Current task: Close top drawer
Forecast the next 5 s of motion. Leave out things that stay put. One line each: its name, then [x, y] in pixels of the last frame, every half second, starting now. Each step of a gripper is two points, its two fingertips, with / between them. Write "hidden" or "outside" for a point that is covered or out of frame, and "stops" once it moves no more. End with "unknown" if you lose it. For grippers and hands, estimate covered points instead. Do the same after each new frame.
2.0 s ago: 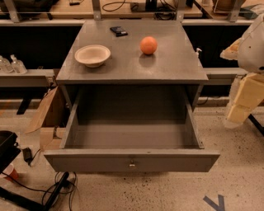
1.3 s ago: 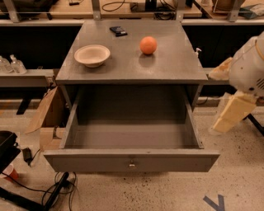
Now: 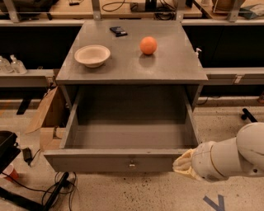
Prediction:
gray drawer with knob: [132, 128] [132, 128] [132, 128] [132, 125] [132, 118] [132, 114] [132, 110] [132, 108] [132, 105] [132, 103] [132, 102]
robot gripper with yellow fingers: [174, 164]/[174, 169] [170, 168]/[170, 173] [161, 172]/[161, 177] [154, 165]/[155, 169] [153, 157]/[153, 161] [151, 150]/[151, 155] [149, 144]/[150, 148] [145, 134]/[145, 137] [144, 126]/[144, 129] [146, 122]/[146, 125] [151, 120]/[151, 123]

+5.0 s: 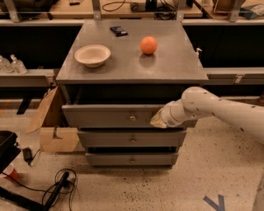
robot gripper with yellow fingers: [151, 120]/[151, 123] [158, 120]/[158, 123] [159, 120]/[159, 123] [159, 120]/[157, 126] [159, 120]/[155, 136] [161, 115]/[155, 137] [163, 111]/[155, 138] [163, 118]/[158, 136] [163, 124]/[160, 134] [169, 120]/[169, 125] [190, 96]/[190, 102]

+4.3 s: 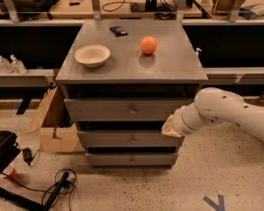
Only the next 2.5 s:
robot gripper with yellow fingers: [163, 128]/[162, 132] [183, 104]/[183, 110] [204, 80]/[204, 87] [217, 60]/[217, 67] [218, 49]/[212, 71] [219, 43]/[209, 79]

